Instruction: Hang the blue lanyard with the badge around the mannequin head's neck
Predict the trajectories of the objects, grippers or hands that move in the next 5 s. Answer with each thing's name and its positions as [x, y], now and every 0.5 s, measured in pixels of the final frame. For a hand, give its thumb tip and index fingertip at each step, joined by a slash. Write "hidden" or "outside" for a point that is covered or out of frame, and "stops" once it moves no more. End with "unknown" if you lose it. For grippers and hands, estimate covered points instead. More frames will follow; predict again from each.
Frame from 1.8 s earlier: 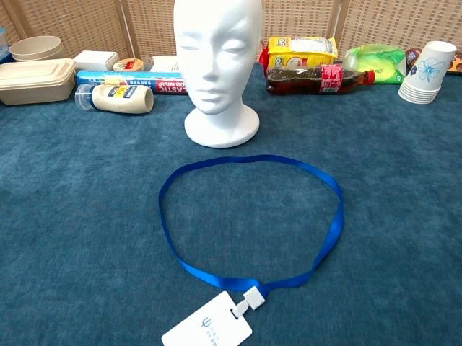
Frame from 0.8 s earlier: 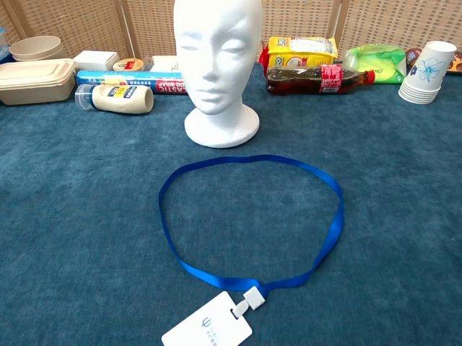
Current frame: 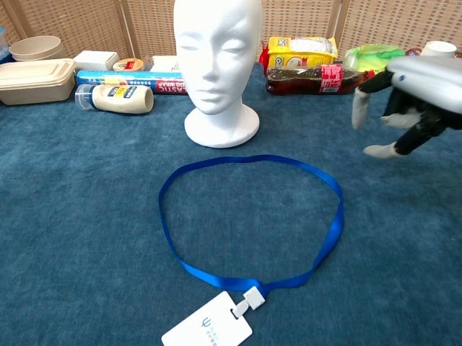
right robot hand: [366, 151]/[357, 127] [326, 169]/[322, 156] [324, 180]/[321, 169] [323, 178]/[319, 167] [327, 180]/[323, 167] [323, 179]/[319, 166] [327, 179]/[323, 166] [330, 175]/[327, 165] [332, 173]/[330, 165] [331, 174]/[332, 168] [331, 174]/[334, 169]

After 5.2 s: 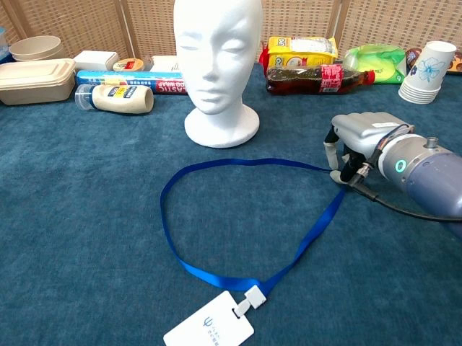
left robot hand: outside outside outside [87, 141]/[54, 131] [135, 157]/[110, 146] [155, 168]/[132, 156] [168, 181]/[145, 161] [172, 178]/[150, 165] [173, 183]/[152, 165] [174, 184]/[154, 167] [182, 181]/[163, 167]
right robot hand: [332, 174]/[335, 169] [330, 171]/[333, 167] [326, 171]/[329, 166] [325, 174]/[329, 169] [327, 177]/[331, 172] [333, 178]/[336, 173] [338, 179]/[341, 174] [339, 180]/[342, 176] [340, 182]/[344, 177] stops

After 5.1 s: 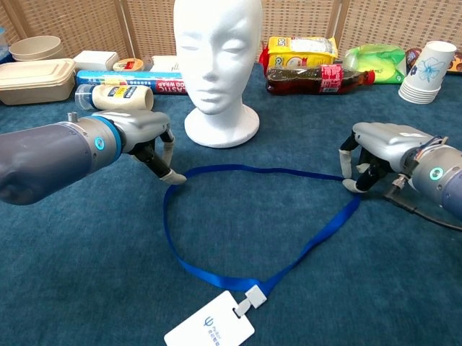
blue lanyard with badge: [248, 259] [249, 259] [250, 259] [252, 258] [253, 258] [253, 258] [252, 257] [245, 251] [234, 239] [219, 200] [215, 130]
left robot hand: [184, 180]/[165, 167] [189, 182]/[170, 169] [192, 184]/[174, 169] [193, 183]/[177, 171] [190, 181]/[176, 173] [183, 180]/[173, 174] [177, 179]/[167, 173] [169, 166]/[158, 161] [160, 139]/[147, 136] [147, 79]/[132, 77] [128, 2]/[112, 0]
right robot hand: [344, 182]/[347, 177] [347, 182]/[351, 178] [349, 182]/[352, 178] [351, 182]/[355, 178] [352, 182]/[356, 177] [352, 182]/[356, 177] [349, 176]/[353, 171] [335, 163]/[340, 158] [316, 142]/[322, 137] [303, 87]/[309, 81] [305, 5]/[310, 0]

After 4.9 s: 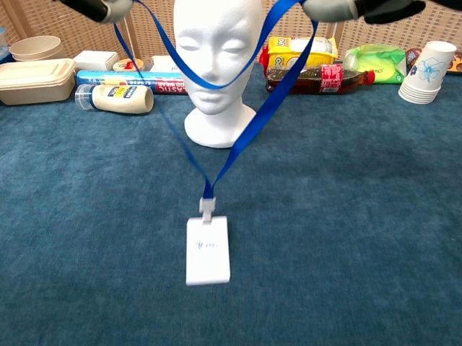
blue lanyard with badge: [214, 138] [219, 98] [221, 72] [221, 53] [222, 52] [224, 52] [231, 64] [244, 96] [244, 120] [243, 124] [243, 124]
left robot hand: [128, 2]/[112, 0] outside outside outside outside outside outside [142, 4]/[126, 0] [138, 6]/[121, 0] [111, 10]/[96, 0] [37, 53]/[36, 9]

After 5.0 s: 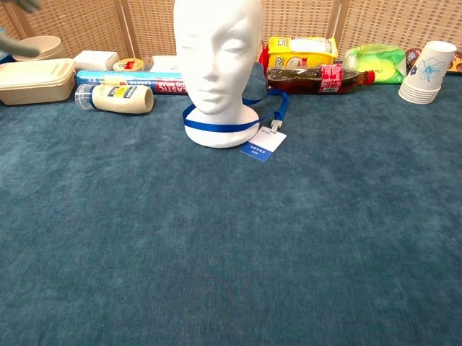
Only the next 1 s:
robot's left hand: [23, 29] outside outside

